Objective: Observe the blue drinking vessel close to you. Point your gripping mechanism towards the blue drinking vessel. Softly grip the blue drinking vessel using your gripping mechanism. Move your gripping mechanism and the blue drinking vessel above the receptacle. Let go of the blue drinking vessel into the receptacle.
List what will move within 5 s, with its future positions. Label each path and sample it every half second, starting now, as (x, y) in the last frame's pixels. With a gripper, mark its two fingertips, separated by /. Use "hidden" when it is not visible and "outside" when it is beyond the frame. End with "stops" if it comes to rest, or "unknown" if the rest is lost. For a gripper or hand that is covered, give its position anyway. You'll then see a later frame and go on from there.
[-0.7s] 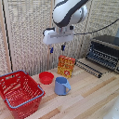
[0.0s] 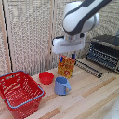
blue mug: (62, 86) (62, 86) (62, 86) (62, 87) (61, 91) (59, 90) (57, 75) (54, 60) (48, 51) (36, 54) (24, 67)
gripper: (73, 58)/(63, 60) (77, 69)/(67, 71) (77, 79)/(67, 81) (73, 85)/(65, 87) (67, 91)/(66, 91) (66, 89)/(65, 89) (65, 73)/(64, 73) (59, 57)/(58, 57) (55, 48)/(54, 48) (41, 52)/(40, 52) (27, 68)/(27, 68)

